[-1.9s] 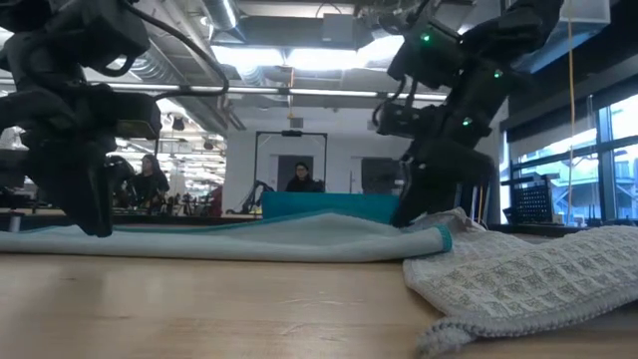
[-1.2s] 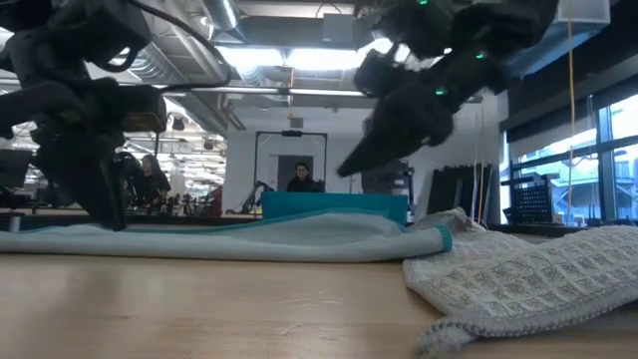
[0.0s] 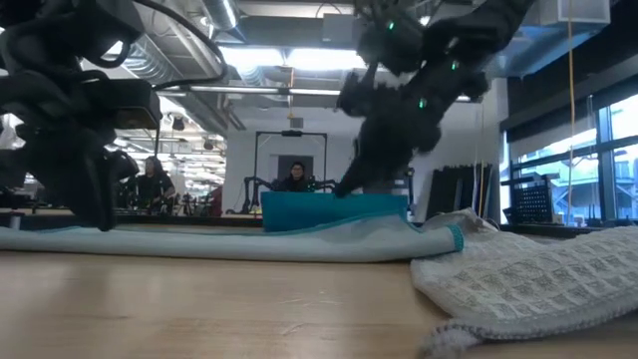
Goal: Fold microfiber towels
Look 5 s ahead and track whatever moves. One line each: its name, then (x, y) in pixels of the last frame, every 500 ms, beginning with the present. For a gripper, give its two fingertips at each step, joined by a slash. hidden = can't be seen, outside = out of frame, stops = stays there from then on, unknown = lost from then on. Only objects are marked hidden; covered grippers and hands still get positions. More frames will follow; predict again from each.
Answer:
light blue towel with teal trim: (241, 241) (241, 241) (241, 241) (241, 241) (241, 241) (241, 241) (241, 241) (241, 240) (228, 240) (215, 236) (201, 230)
robot's left gripper: (112, 229)/(102, 226) (114, 212)/(99, 207) (116, 204)/(100, 201) (115, 201)/(100, 198) (116, 201)/(100, 198) (116, 201)/(100, 197) (116, 201)/(100, 197) (116, 201)/(101, 197) (125, 188)/(109, 184) (151, 145)/(136, 138) (156, 131)/(142, 124)
robot's right gripper: (337, 200)/(336, 201) (352, 179)/(342, 181) (435, 213)/(410, 197) (444, 259)/(420, 230) (437, 243)/(428, 233) (444, 248)/(435, 237) (458, 259)/(434, 229) (452, 246)/(451, 245) (403, 197)/(401, 195) (325, 175)/(324, 173) (265, 150)/(264, 148)

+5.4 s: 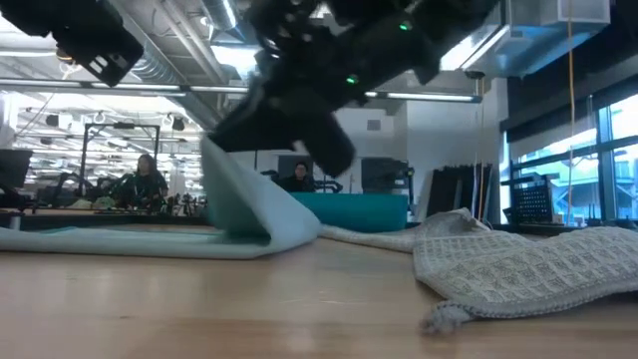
light blue towel with teal trim: (189, 225) (172, 214) (153, 212) (148, 212) (148, 214) (147, 216) (147, 216) (147, 218) (146, 218) (144, 219) (128, 222)
robot's left gripper: (134, 48)/(117, 31) (83, 8)/outside outside (40, 26)/outside (115, 103)/(116, 85) (103, 149)/(110, 130) (112, 145)/(121, 130) (127, 124)/(134, 108) (139, 139)/(149, 127) (138, 146)/(144, 137) (123, 136)/(123, 135)
robot's right gripper: (212, 152)/(212, 149) (151, 130)/(153, 127) (131, 95)/(133, 93) (125, 97)/(127, 95) (124, 99)/(126, 97) (131, 120)/(132, 117) (131, 116)/(132, 114) (138, 127)/(140, 125) (139, 127)/(141, 125) (133, 126)/(135, 124) (152, 139)/(153, 136)

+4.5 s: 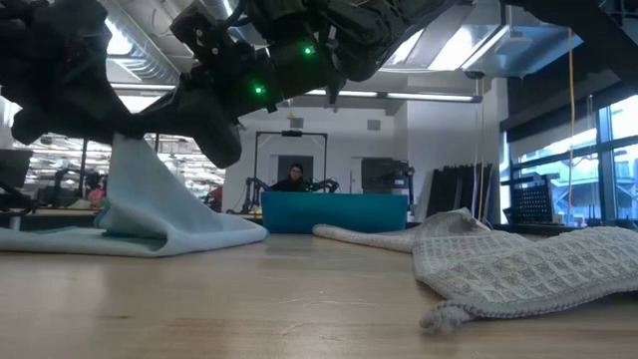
light blue towel with teal trim: (144, 219) (128, 222) (119, 230) (115, 233) (113, 234) (111, 234) (108, 234) (107, 236) stops
robot's left gripper: (138, 146)/(144, 137) (123, 136)/(123, 135) (123, 170)/(123, 170) (105, 193)/(105, 193) (95, 201)/(95, 201) (90, 205)/(90, 205) (88, 207)/(88, 207) (67, 220)/(67, 220) (1, 254)/(1, 254) outside outside
robot's right gripper: (133, 126)/(135, 124) (152, 139)/(153, 136) (186, 127)/(184, 130) (154, 163)/(152, 165) (154, 202)/(155, 206) (154, 232)/(155, 235) (115, 206)/(115, 207) (89, 219)/(91, 216) (125, 254)/(126, 251) (112, 243)/(107, 246) (101, 254)/(100, 251)

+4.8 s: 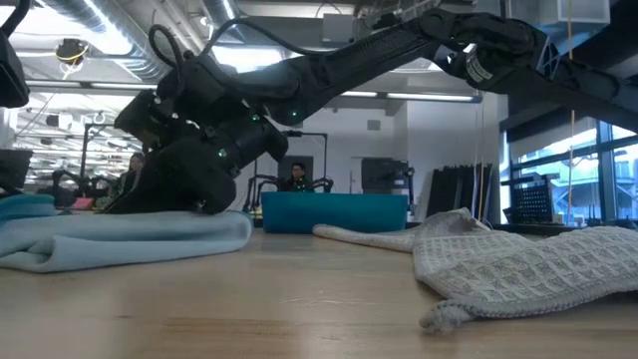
light blue towel with teal trim: (102, 238) (107, 238) (104, 237) (89, 237) (78, 239) (81, 245) (87, 244) (86, 244) (85, 244) (70, 227) (56, 209)
robot's left gripper: outside outside outside outside outside outside outside outside outside outside (6, 20)/(6, 20)
robot's right gripper: (91, 250)/(87, 248) (153, 267)/(153, 268) (162, 281)/(161, 287) (130, 284)/(140, 291) (115, 261)/(120, 263) (144, 236)/(142, 234) (171, 227)/(166, 222) (96, 203)/(86, 200) (9, 99)/outside (5, 89)/outside outside

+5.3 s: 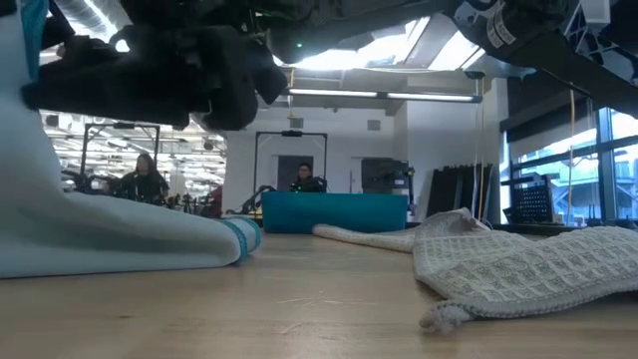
light blue towel with teal trim: (58, 206) (60, 201) (61, 199) (63, 190) (77, 167) (76, 166) (66, 181) (54, 195) (51, 195) (55, 189) (61, 186)
robot's left gripper: (11, 19)/(11, 19) (19, 3)/(19, 3) outside outside outside outside outside outside outside outside outside
robot's right gripper: (19, 90)/outside (13, 95)/outside (62, 150)/(57, 147) (65, 132)/(31, 114) (27, 157)/outside (62, 183)/(48, 172) (112, 201)/(111, 201) (160, 193)/(159, 193) (86, 56)/(45, 44) (28, 68)/(0, 52) (31, 83)/(1, 68)

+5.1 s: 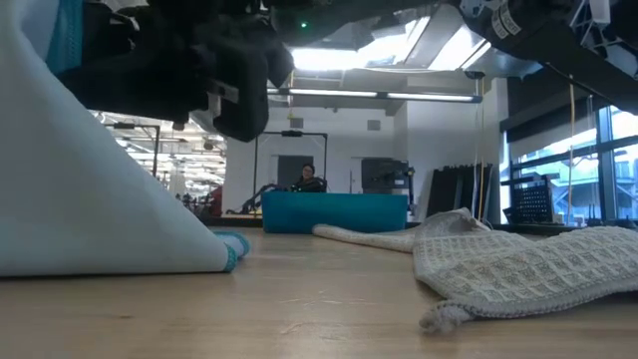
light blue towel with teal trim: (62, 185) (64, 185) (65, 187) (67, 192) (70, 201) (73, 213) (76, 225) (75, 230) (71, 232) stops
robot's left gripper: outside outside outside (12, 37)/(12, 37) (14, 88)/(14, 88) outside outside outside (13, 209)/(14, 208) (17, 208)/(20, 208) (8, 211)/(9, 211)
robot's right gripper: (35, 88)/(3, 72) (54, 122)/(44, 117) (90, 143)/(89, 142) (153, 156)/(152, 156) (201, 185)/(201, 185) (165, 154)/(165, 154) (165, 200)/(164, 199) (170, 198)/(167, 195) (169, 225)/(158, 219) (190, 228)/(184, 226) (184, 227)/(179, 228)

